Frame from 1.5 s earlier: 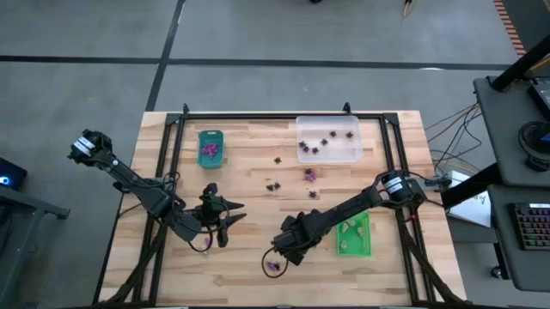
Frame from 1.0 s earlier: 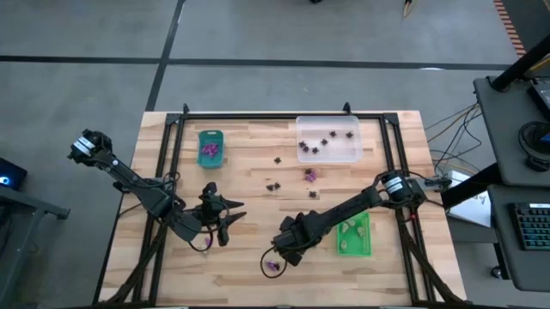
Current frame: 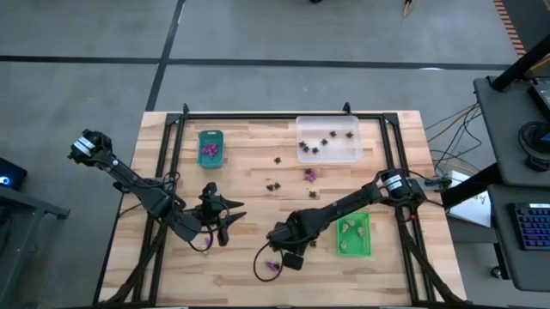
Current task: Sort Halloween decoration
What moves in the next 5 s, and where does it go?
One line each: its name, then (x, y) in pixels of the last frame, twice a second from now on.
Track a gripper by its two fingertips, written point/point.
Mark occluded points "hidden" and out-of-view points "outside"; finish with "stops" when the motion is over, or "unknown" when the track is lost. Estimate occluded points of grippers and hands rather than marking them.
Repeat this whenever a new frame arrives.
robot's left gripper: (244, 205)/(246, 212) (244, 205)/(246, 212) (244, 204)/(246, 212) (244, 203)/(246, 210) (244, 203)/(246, 210) (244, 204)/(247, 211) (247, 209)/(248, 216) (251, 201)/(253, 208) (256, 184)/(258, 191) stops
robot's right gripper: (295, 247)/(296, 242) (304, 247)/(305, 238) (302, 248)/(303, 240) (302, 247)/(302, 244) (294, 243)/(294, 240) (308, 233)/(307, 229) (334, 224)/(333, 221) (352, 229)/(351, 225) (353, 230)/(353, 224) (351, 233)/(350, 224) (327, 218)/(326, 211)

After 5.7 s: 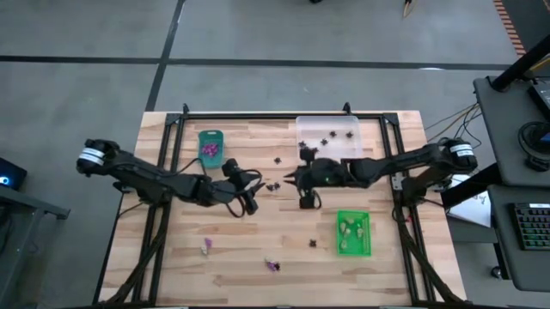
robot's left gripper: (262, 176)/(265, 182) (266, 177)/(267, 182) (265, 182)/(265, 182) (268, 185)/(268, 185) (268, 183)/(268, 183) (268, 189)/(268, 189) (269, 193)/(269, 193) (270, 184)/(270, 184) (269, 190)/(269, 190) (267, 192)/(267, 192) (268, 186)/(268, 186)
robot's right gripper: (284, 180)/(284, 178) (294, 174)/(295, 172) (289, 182)/(289, 180) (281, 184)/(281, 182) (277, 184)/(278, 182) (276, 186)/(277, 184) (276, 191)/(277, 189) (277, 194)/(277, 192) (278, 194)/(278, 193) (282, 198)/(282, 196) (274, 197)/(274, 194)

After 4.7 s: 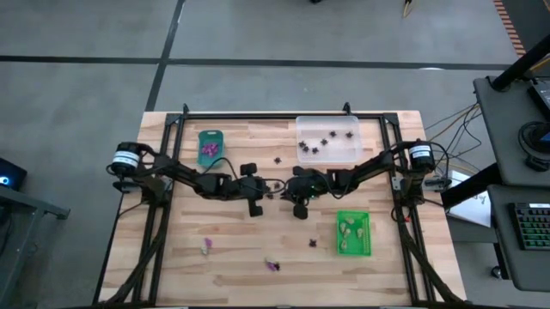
robot's left gripper: (270, 189)/(270, 189) (266, 188)/(266, 188) (259, 193)/(259, 193) (256, 189)/(256, 189) (263, 195)/(263, 195) (264, 193)/(264, 193) (265, 195)/(265, 195) (262, 193)/(262, 193) (261, 194)/(261, 194) (267, 190)/(268, 196) (272, 193)/(272, 201)
robot's right gripper: (280, 197)/(280, 196) (270, 199)/(270, 192) (266, 203)/(266, 193) (268, 201)/(269, 191) (275, 201)/(275, 192) (278, 202)/(278, 195) (271, 199)/(271, 194) (269, 194)/(269, 194) (271, 195)/(271, 195) (270, 194)/(270, 194) (276, 201)/(276, 201)

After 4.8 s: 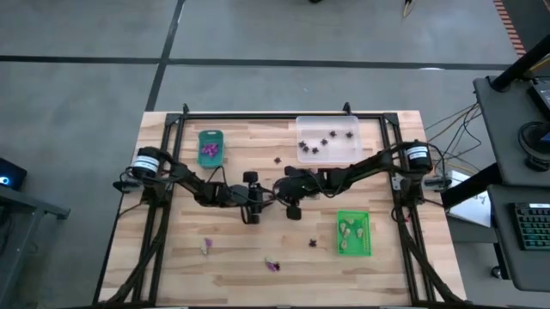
robot's left gripper: (272, 192)/(273, 201) (273, 194)/(273, 201) (273, 195)/(273, 197) (270, 193)/(271, 195) (267, 190)/(267, 192) (268, 187)/(268, 189) (267, 191)/(267, 192) (267, 196)/(268, 198) (267, 201)/(268, 202) (260, 208)/(260, 210) (262, 203)/(262, 206)

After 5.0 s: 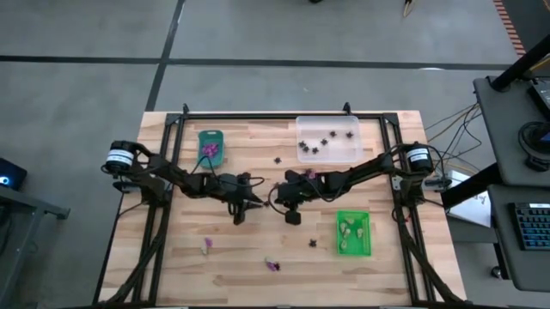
black toy spider: (266, 203) (266, 203) (266, 203) (268, 203) (274, 200) (281, 197) (293, 164) (307, 132) hidden hidden hidden
robot's left gripper: (262, 203)/(262, 206) (270, 199)/(268, 208) (268, 201)/(267, 209) (268, 202)/(267, 208) (268, 202)/(268, 207) (278, 198)/(278, 203) (300, 165)/(300, 170) (310, 126)/(312, 131) (313, 131)/(314, 135) (312, 134)/(314, 138) (311, 134)/(314, 141)
robot's right gripper: (275, 202)/(275, 202) (277, 203)/(277, 203) (277, 204)/(277, 203) (277, 204)/(277, 204) (278, 205)/(278, 205) (287, 201)/(287, 201) (306, 194)/(306, 194) stops

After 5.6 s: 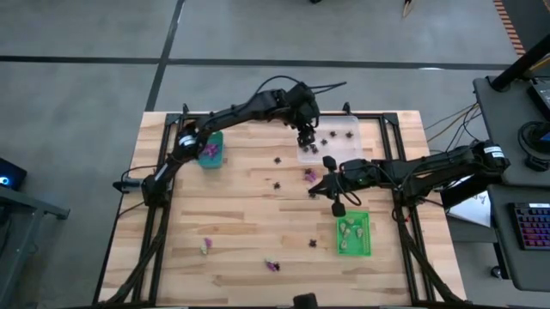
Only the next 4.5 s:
robot's left gripper: (311, 122)/(314, 132) (297, 132)/(300, 141) (277, 157)/(279, 168) (255, 162)/(259, 173) (240, 154)/(244, 164) stops
robot's right gripper: (308, 192)/(308, 192) (310, 203)/(310, 203) (306, 197)/(306, 197) (302, 193)/(302, 193) (311, 189)/(311, 189) (309, 180)/(309, 180) (308, 179)/(311, 175) (308, 179)/(310, 175) (308, 181)/(310, 178) (308, 181)/(308, 180)

